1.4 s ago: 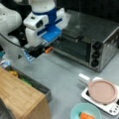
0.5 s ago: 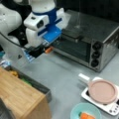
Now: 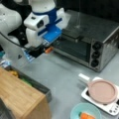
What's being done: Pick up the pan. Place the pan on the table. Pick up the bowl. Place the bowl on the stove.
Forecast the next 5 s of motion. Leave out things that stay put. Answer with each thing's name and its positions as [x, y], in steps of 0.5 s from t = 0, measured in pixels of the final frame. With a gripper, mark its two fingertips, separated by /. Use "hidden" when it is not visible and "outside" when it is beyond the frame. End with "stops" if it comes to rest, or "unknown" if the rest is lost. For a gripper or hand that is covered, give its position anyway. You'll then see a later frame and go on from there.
gripper: [45, 49]/[57, 40] [49, 49]/[61, 40] [57, 52]/[69, 43] [69, 56]/[81, 46] [83, 60]/[95, 50] [87, 65]/[98, 56] [87, 70]/[98, 60] [85, 71]/[96, 62] [81, 70]/[92, 61] [77, 72]/[88, 63] [77, 73]/[87, 64]

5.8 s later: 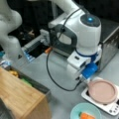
gripper: [78, 78]/[89, 69] [81, 83]/[92, 74] [81, 84]/[91, 75] [80, 84]/[90, 75] [80, 83]/[90, 74] [80, 83]/[90, 74] [80, 83]/[90, 74] [80, 83]/[90, 74] [82, 81]/[88, 76] [84, 80]/[86, 77] [84, 79]/[86, 77]

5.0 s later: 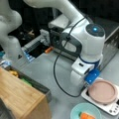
pink pan with white handle: [101, 91] [102, 89] [101, 85] [100, 82] [96, 78] [88, 74] [80, 71] [74, 69] [69, 70] [68, 72] [68, 74]
gripper: [84, 79]/[86, 77] [84, 77]/[87, 75] [83, 73]/[86, 71] [81, 70]/[84, 68] [78, 67]/[80, 65] [70, 63]/[72, 61] [63, 61]/[65, 59] [57, 60]/[60, 58] [53, 61]/[55, 59] [52, 64]/[54, 62] [52, 66]/[54, 64]

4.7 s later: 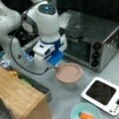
pink pan with white handle: [67, 73] [68, 76] [68, 79] [68, 80] [68, 82] [68, 85] stops
gripper: [52, 64]/[54, 62] [52, 67]/[54, 65] [53, 70]/[55, 68] [54, 72]/[56, 70] [53, 72]/[55, 70] [52, 74]/[57, 69] [50, 76]/[59, 67] [50, 72]/[59, 63] [51, 69]/[61, 60] [53, 66]/[63, 57] [55, 60]/[65, 51]

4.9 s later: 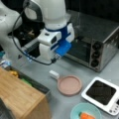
gripper: [55, 61]/[65, 52] [55, 56]/[66, 46] [58, 56]/[70, 46] [64, 62]/[76, 51] [71, 69]/[84, 57] [78, 82]/[91, 68] [79, 91]/[92, 76] [78, 101]/[90, 84] [79, 106]/[90, 89] [78, 111]/[89, 93] [74, 117]/[85, 99]

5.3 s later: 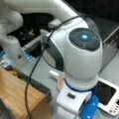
gripper: [73, 117]/[84, 100] outside/[82, 102] outside/[80, 103] outside/[79, 109] outside/[81, 116] outside outside outside outside outside outside

